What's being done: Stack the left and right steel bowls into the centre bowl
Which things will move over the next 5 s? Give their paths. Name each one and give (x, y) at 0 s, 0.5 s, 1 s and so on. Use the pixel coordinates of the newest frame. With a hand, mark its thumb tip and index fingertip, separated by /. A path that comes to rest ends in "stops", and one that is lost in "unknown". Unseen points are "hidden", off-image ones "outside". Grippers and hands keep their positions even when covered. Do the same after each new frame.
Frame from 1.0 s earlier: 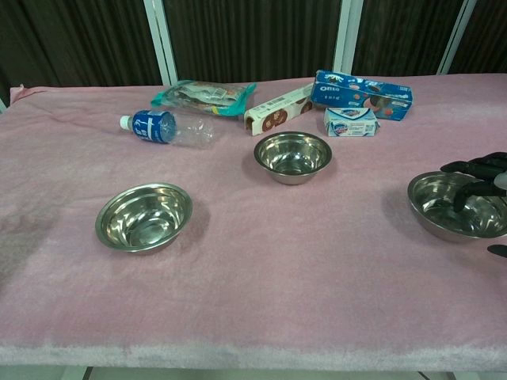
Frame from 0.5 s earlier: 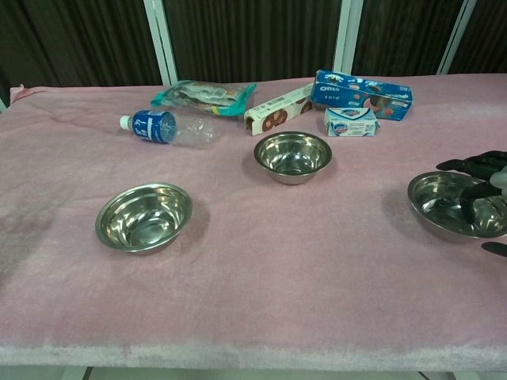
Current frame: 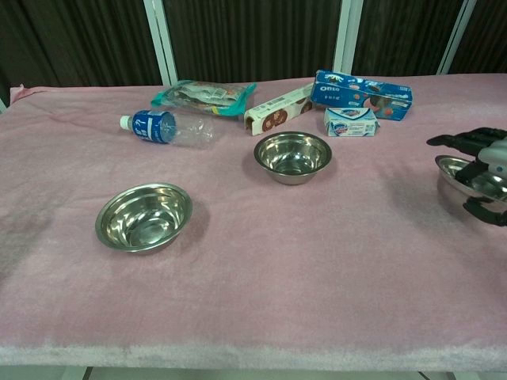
steel bowl: (482, 184) (405, 96) (287, 130) (292, 155) stops
steel bowl: (144, 218) (144, 218) (144, 218) (144, 218) (144, 218) (144, 218) (144, 218) (166, 214) (197, 167) (253, 114) (284, 129)
left robot hand: outside outside outside outside outside (44, 259)/(90, 178) (120, 259)/(156, 214) (136, 238)/(144, 232) (166, 172)/(172, 164) (228, 113)/(232, 102) (265, 128)/(272, 108)
right robot hand: (465, 205)/(458, 177) (381, 113)/(377, 87) (271, 149)/(262, 125) (284, 168)/(256, 130) outside outside outside outside outside outside outside

